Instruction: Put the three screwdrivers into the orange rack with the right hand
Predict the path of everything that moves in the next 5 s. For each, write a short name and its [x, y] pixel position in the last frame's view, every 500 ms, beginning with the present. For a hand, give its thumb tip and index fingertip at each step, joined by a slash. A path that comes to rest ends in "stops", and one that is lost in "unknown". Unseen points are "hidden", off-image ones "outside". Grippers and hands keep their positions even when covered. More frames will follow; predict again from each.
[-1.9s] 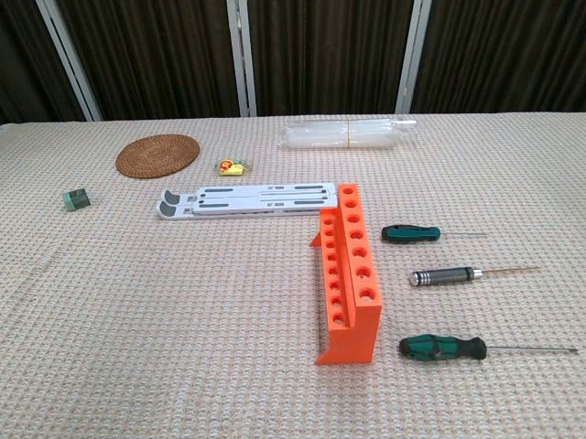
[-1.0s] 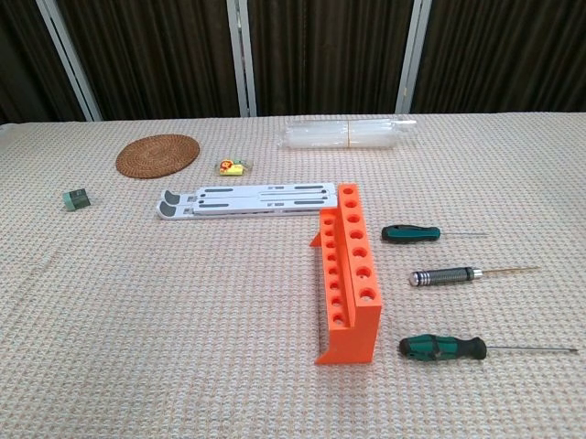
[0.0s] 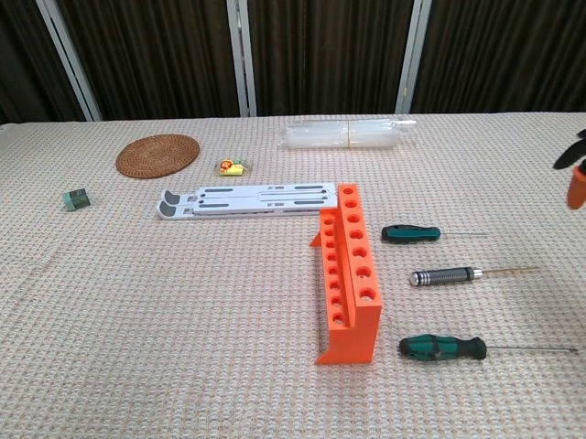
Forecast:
large green and black screwdriver: [465, 348] [465, 348] [465, 348] [465, 348] [465, 348] [464, 346] [458, 323] [440, 254] [410, 154] [370, 122] [369, 138]
right robot hand: [584, 247]/[573, 208] [561, 310]/[518, 274] [520, 349]/[480, 315] [483, 367]/[449, 334] [456, 366]/[426, 335] [454, 364]/[431, 341] [451, 340]/[430, 318] [437, 263]/[424, 232] [409, 154]/[393, 130] [368, 121]/[352, 100] [367, 137]/[352, 117]

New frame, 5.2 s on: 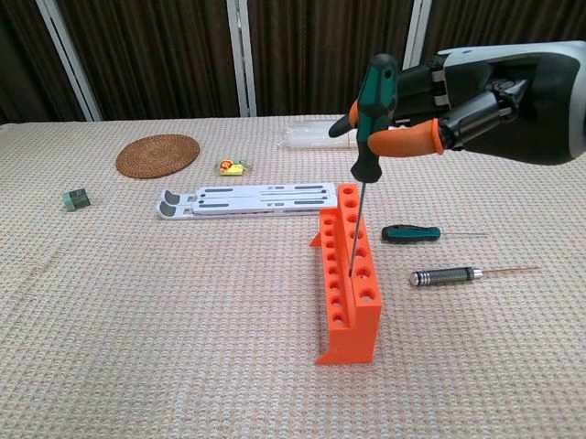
large green and black screwdriver: [370, 145] [378, 139] [381, 141] [387, 144] [395, 144] [391, 168] [381, 212] [375, 241] [372, 252] [362, 251] [362, 251]
right robot hand: [368, 143]/[353, 123] [378, 136]/[361, 117] [382, 138]/[365, 119] [388, 140]/[371, 122] [397, 140]/[380, 122] [393, 165]/[376, 146] [383, 215]/[367, 193] [375, 248]/[359, 226] [389, 251]/[362, 210] [432, 225]/[382, 142] [471, 220]/[441, 188]

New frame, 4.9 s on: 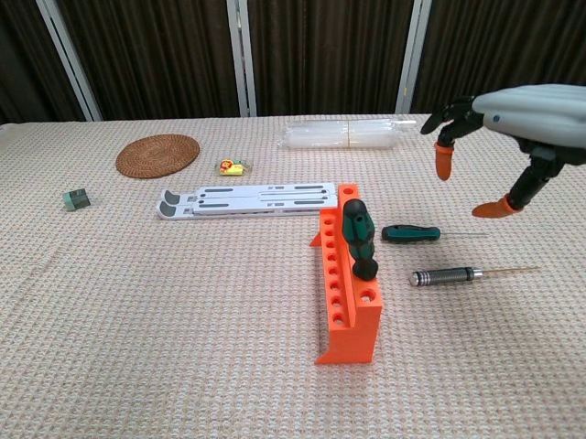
silver and grey metal screwdriver: [460, 274] [460, 274] [460, 274] [460, 274] [452, 272] [445, 260] [420, 223] [397, 167] [394, 141] [388, 126] [378, 127]
right robot hand: [472, 213]/[443, 179] [463, 248]/[435, 225] [456, 277]/[430, 257] [454, 284]/[430, 265] [446, 283]/[430, 271] [440, 272]/[428, 262] [422, 230]/[412, 210] [398, 164]/[387, 143] [396, 135]/[384, 117] [389, 120]/[377, 104] [379, 120]/[367, 104]

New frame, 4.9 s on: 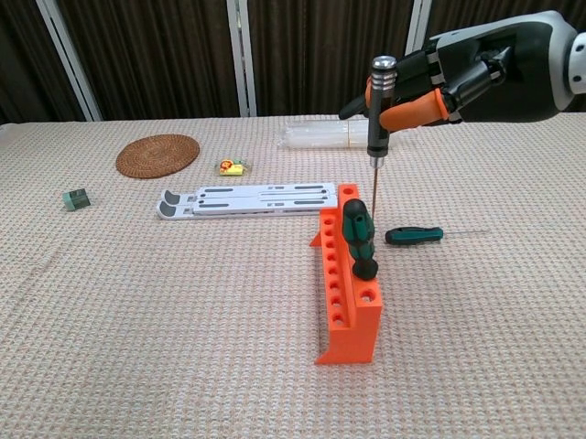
silver and grey metal screwdriver: [379, 126] [373, 129] [363, 124] [364, 143] [364, 171] [362, 203] [359, 207] stops
right robot hand: [380, 120]/[368, 103] [373, 123]/[362, 107] [364, 118]/[353, 102] [365, 136]/[354, 119] [366, 165]/[355, 149] [365, 198]/[354, 180] [361, 203]/[347, 186] [371, 168]/[346, 151] [407, 165]/[389, 151] [425, 196]/[401, 174] [428, 231]/[400, 205]

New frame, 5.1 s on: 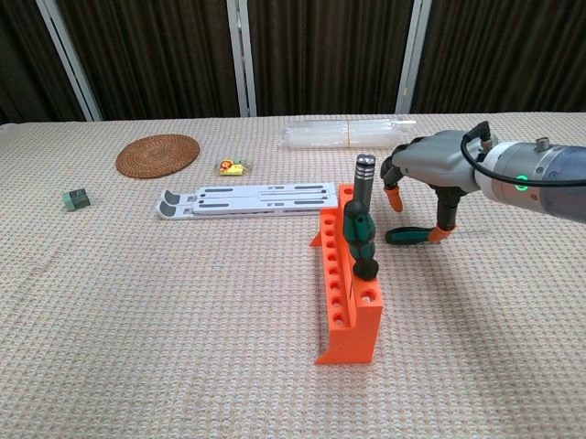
large green and black screwdriver: [362, 251] [362, 251] [362, 251] [362, 251] [362, 251] [362, 251] [362, 251] [362, 251] [362, 251] [362, 251] [375, 255]
silver and grey metal screwdriver: [361, 208] [361, 208] [361, 208] [361, 208] [360, 208] [359, 208] [359, 208] [359, 208] [359, 208] [360, 208] [374, 210]
small teal screwdriver: [424, 235] [423, 235] [418, 233] [408, 225] [388, 187] [371, 123] [363, 89] [345, 102] [344, 115] [346, 136] [350, 157]
right robot hand: [428, 238]/[400, 211] [432, 241]/[411, 220] [424, 240]/[408, 226] [413, 229]/[399, 219] [392, 191]/[382, 173] [374, 128]/[373, 107] [366, 92]/[372, 76] [346, 106]/[352, 87] [344, 119]/[350, 99] [347, 139]/[351, 118] [351, 161]/[352, 138]

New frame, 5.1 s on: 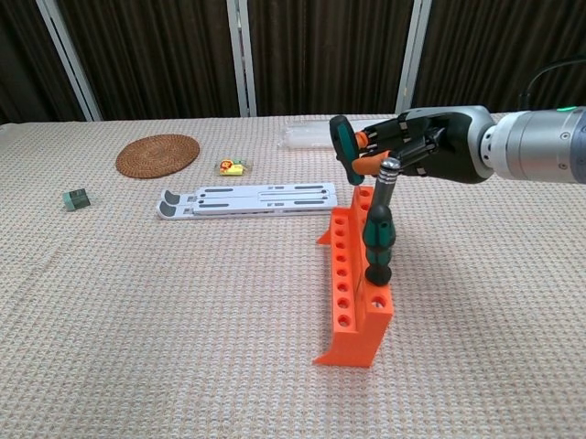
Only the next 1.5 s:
silver and grey metal screwdriver: [378, 210] [367, 212] [362, 217] [361, 218]
small teal screwdriver: [351, 161] [333, 177] stops
right robot hand: [353, 166]/[353, 143] [339, 174]/[326, 155] [352, 126]/[334, 104] [447, 99]/[422, 63]

